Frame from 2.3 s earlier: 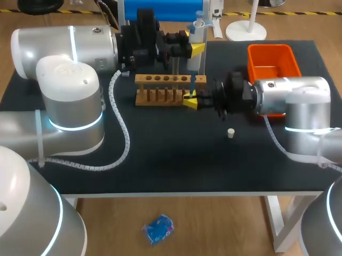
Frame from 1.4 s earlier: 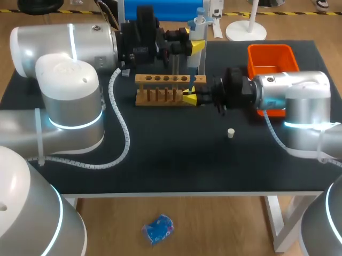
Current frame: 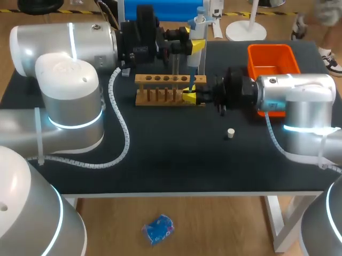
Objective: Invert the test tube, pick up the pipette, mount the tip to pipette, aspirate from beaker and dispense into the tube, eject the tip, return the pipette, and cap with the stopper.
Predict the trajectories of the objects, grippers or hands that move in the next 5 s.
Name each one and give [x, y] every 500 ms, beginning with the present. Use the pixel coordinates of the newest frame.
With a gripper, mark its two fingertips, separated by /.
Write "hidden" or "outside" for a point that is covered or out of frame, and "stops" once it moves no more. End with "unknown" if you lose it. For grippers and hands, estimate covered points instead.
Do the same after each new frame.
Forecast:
white and blue pipette: [196, 47] [195, 49] [195, 51] [189, 51] [176, 49] [162, 48] [144, 44] [125, 43] [105, 42] [85, 41] [83, 45]
clear pipette tip: [189, 98] [189, 100] [190, 102] [184, 102] [172, 100] [160, 98] [147, 94] [129, 93] [112, 92] [94, 91] [93, 92]
robot's left gripper: [202, 36]/[205, 42] [202, 35]/[205, 41] [201, 39]/[204, 45] [200, 38]/[202, 44] [179, 37]/[181, 43] [176, 36]/[178, 43] [150, 30]/[151, 37] [111, 28]/[113, 35] [107, 29]/[108, 36] [88, 27]/[89, 33] [84, 31]/[86, 36]
robot's right gripper: [180, 95]/[180, 93] [180, 94]/[180, 93] [181, 98]/[182, 91] [196, 114]/[192, 94] [202, 115]/[194, 95] [202, 116]/[194, 95] [186, 116]/[183, 96] [162, 122]/[160, 101] [161, 123]/[160, 103] [145, 124]/[146, 105] [133, 122]/[137, 103]

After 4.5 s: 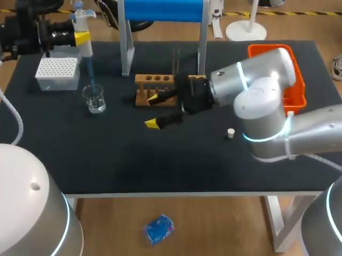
white and blue pipette: [85, 41] [83, 45] [81, 48] [81, 49] [81, 49] [82, 51] [83, 54] [84, 58] [85, 61] stops
clear pipette tip: [94, 91] [93, 92] [93, 94] [94, 95] [94, 95] [94, 95] [94, 97] [95, 100] [96, 102] stops
robot's left gripper: [88, 27]/[89, 33] [84, 31]/[86, 36] [81, 32]/[82, 38] [82, 34]/[83, 39] [83, 33]/[84, 38] [83, 35]/[84, 41] [84, 39]/[85, 44] [85, 44]/[86, 48] [86, 47]/[87, 51] stops
robot's right gripper: [145, 124]/[146, 105] [133, 122]/[137, 103] [121, 115]/[127, 95] [112, 112]/[119, 93] [109, 111]/[117, 93] [108, 112]/[116, 93] [108, 112]/[116, 93] [108, 112]/[116, 93] [108, 112]/[116, 93] [108, 112]/[116, 93] [106, 112]/[113, 92]

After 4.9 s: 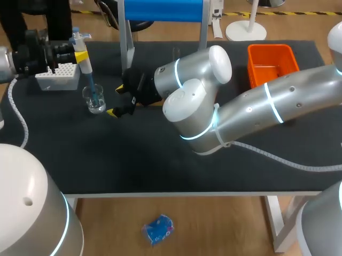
robot's right gripper: [107, 112]/[115, 93] [109, 106]/[114, 85] [111, 74]/[116, 53] [119, 54]/[121, 33] [106, 39]/[105, 29] [106, 35]/[106, 35] [92, 27]/[92, 27] [77, 22]/[77, 22] [73, 24]/[73, 24] [72, 24]/[72, 24] [71, 26]/[71, 26]

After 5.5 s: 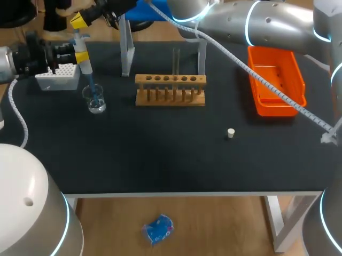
robot's right gripper: [71, 27]/[71, 27] [72, 28]/[72, 28] [72, 31]/[72, 31] [73, 33]/[73, 33] [74, 35]/[74, 35] [72, 32]/[72, 32] [70, 27]/[70, 27] [70, 24]/[70, 24] [93, 25]/[89, 13] [134, 32]/[128, 15] [168, 43]/[163, 24]

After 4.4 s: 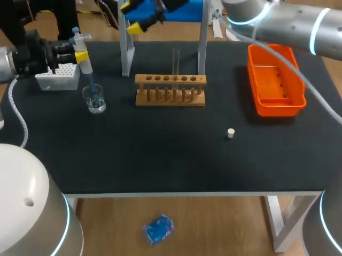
white and blue pipette: [85, 62] [85, 62] [85, 62] [85, 62] [85, 62] [85, 62] [85, 62] [82, 57] [81, 52] [80, 51] [79, 23]
clear pipette tip: [97, 103] [97, 103] [97, 103] [97, 103] [97, 103] [97, 103] [97, 103] [95, 99] [95, 96] [95, 95] [90, 72]
robot's left gripper: [86, 48]/[87, 52] [86, 48]/[87, 52] [86, 48]/[87, 52] [86, 48]/[87, 52] [86, 48]/[87, 52] [86, 48]/[87, 52] [86, 48]/[87, 52] [82, 41]/[83, 46] [82, 38]/[83, 43] [80, 35]/[81, 39] [81, 4]/[82, 9]
robot's right gripper: [126, 32]/[120, 15] [163, 40]/[157, 21] [187, 53]/[183, 35] [193, 65]/[190, 49] [190, 63]/[187, 48] [185, 60]/[181, 45] stops

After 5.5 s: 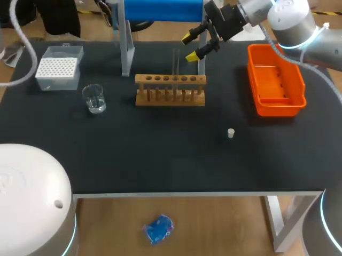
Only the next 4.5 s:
white and blue pipette: [113, 0] [149, 0] [159, 0] [159, 0] [167, 0] [172, 0] [172, 0] stops
clear pipette tip: [116, 38] [148, 25] [159, 23] [159, 24] [168, 30] [174, 35] [175, 38] [175, 42] [176, 44] [178, 45]

